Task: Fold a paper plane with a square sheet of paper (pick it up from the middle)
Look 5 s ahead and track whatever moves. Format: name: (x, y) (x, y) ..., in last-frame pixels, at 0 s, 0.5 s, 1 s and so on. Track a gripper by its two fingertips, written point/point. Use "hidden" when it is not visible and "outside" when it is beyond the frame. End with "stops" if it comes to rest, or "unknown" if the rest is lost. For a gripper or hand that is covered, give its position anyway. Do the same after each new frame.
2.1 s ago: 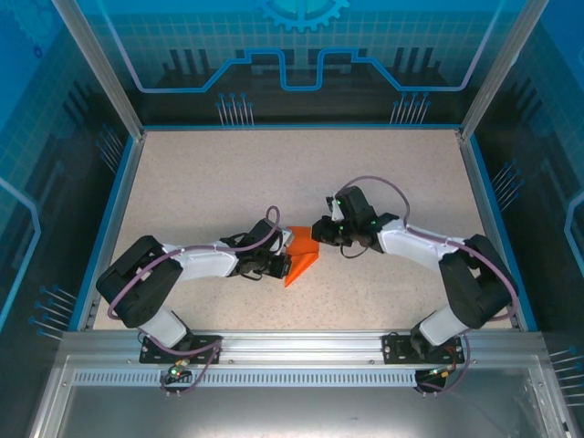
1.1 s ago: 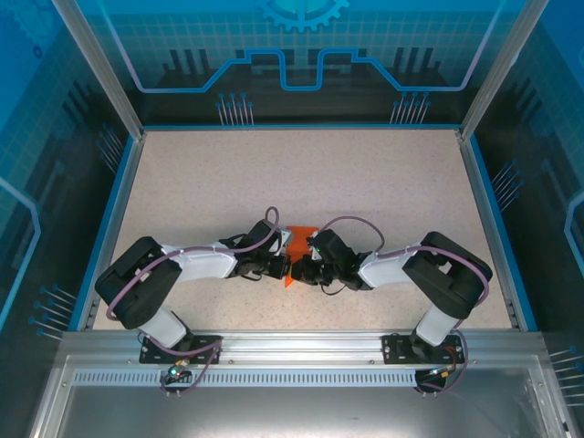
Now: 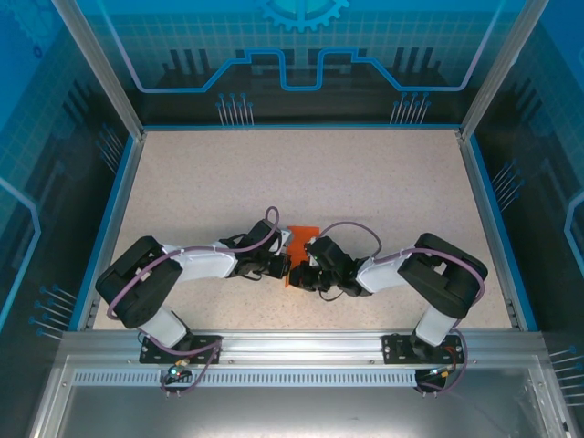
robot's right gripper: (289, 280)/(290, 280) (286, 282)/(287, 282) (286, 283)/(287, 283) (298, 267)/(299, 267) (299, 269)/(300, 269) (306, 260)/(307, 261) (311, 254)/(313, 255) (314, 255)/(315, 256) (318, 252)/(319, 253) (316, 244)/(318, 245) (307, 244)/(309, 245)

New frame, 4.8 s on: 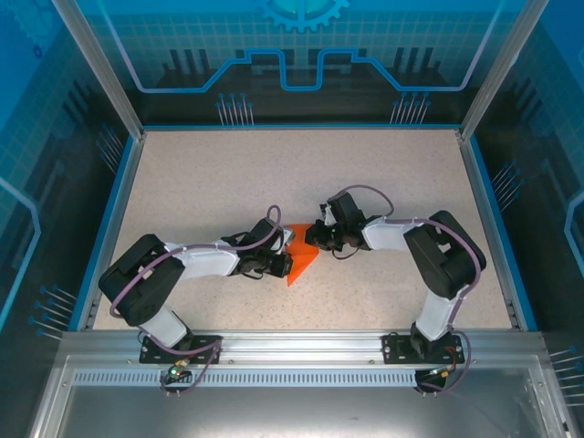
robot's left gripper: (287, 266)/(289, 267) (276, 259)/(284, 261) (297, 276)/(303, 277) (293, 264)/(297, 265) stops
robot's right gripper: (305, 240)/(308, 241) (313, 253)/(315, 254) (316, 246)/(319, 247) (309, 254)/(312, 254) (301, 260)/(303, 261) (301, 262)/(304, 263) (301, 259)/(303, 260) (305, 255)/(308, 257) (309, 255)/(311, 256) (312, 254)/(315, 255) (308, 250)/(310, 251)

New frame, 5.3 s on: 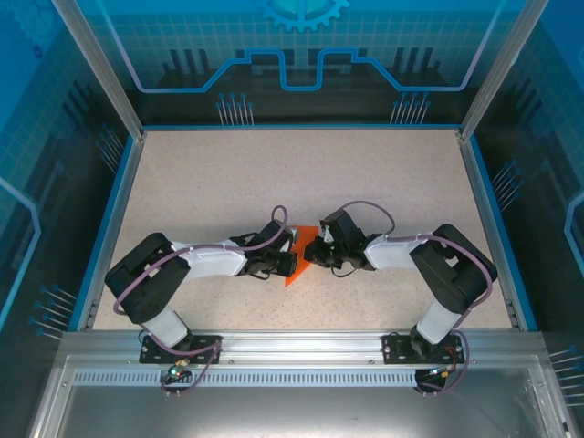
robot's left gripper: (291, 266)/(293, 266) (289, 265)/(293, 266) (301, 268)/(304, 268) (300, 277)/(301, 277) (296, 277)/(298, 277) (292, 281)/(294, 281) (288, 284)/(290, 284) (277, 285)/(281, 284) (292, 268)/(295, 267) (290, 273)/(292, 273) (290, 273)/(292, 273)
robot's right gripper: (305, 256)/(307, 257) (306, 258)/(308, 259) (306, 258)/(307, 259) (306, 258)/(307, 259) (306, 258)/(308, 259) (306, 258)/(308, 259) (306, 259)/(307, 259) (306, 259)/(307, 260) (305, 259)/(307, 260) (302, 256)/(305, 257) (299, 268)/(301, 268)

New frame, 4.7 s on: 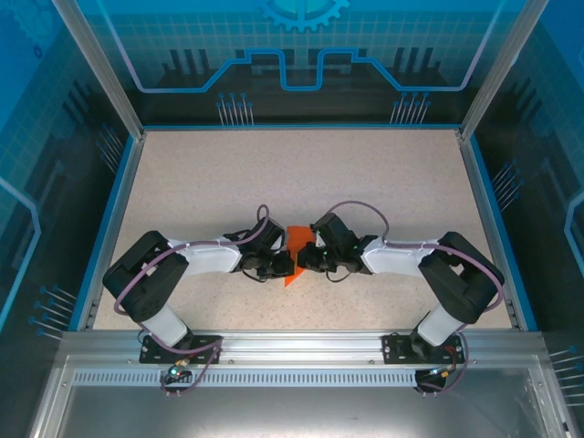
robot's left gripper: (290, 273)/(292, 273) (290, 273)/(292, 273) (292, 272)/(293, 271) (292, 271)/(293, 271) (292, 271)/(293, 271) (287, 271)/(291, 271) (284, 266)/(287, 265) (283, 265)/(287, 264) (280, 260)/(288, 259) (284, 273)/(298, 277) (286, 271)/(299, 276)
robot's right gripper: (298, 262)/(301, 262) (299, 268)/(302, 268) (307, 258)/(310, 259) (315, 250)/(317, 252) (321, 245)/(325, 247) (317, 249)/(325, 251) (312, 256)/(321, 259) (306, 255)/(313, 257) (304, 255)/(307, 256) stops

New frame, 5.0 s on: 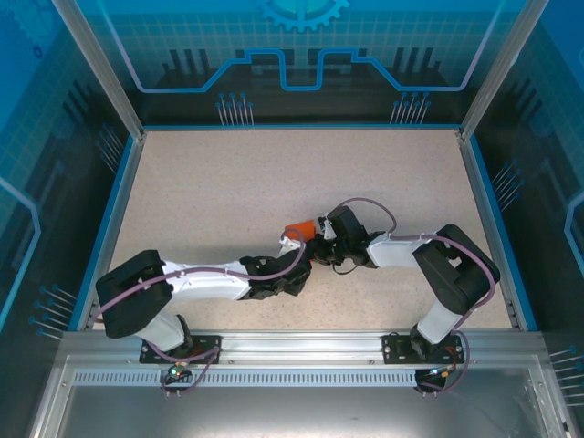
orange folded paper: (302, 246) (302, 246) (301, 247) (302, 246) (302, 245) (300, 248) (294, 250) (290, 252) stops
robot's left gripper: (286, 271)/(299, 276) (285, 273)/(297, 278) (287, 274)/(294, 276) (285, 272)/(294, 276) (285, 272)/(293, 274) (287, 270)/(290, 271) (276, 274)/(277, 274) stops
robot's right gripper: (302, 254)/(305, 255) (301, 253)/(304, 254) (302, 254)/(305, 255) (303, 254)/(304, 255) (301, 253)/(303, 254) (301, 253)/(303, 253) (315, 246)/(323, 249) (311, 258)/(317, 260) (284, 254)/(288, 255) (276, 250)/(280, 251) (279, 252)/(283, 253)

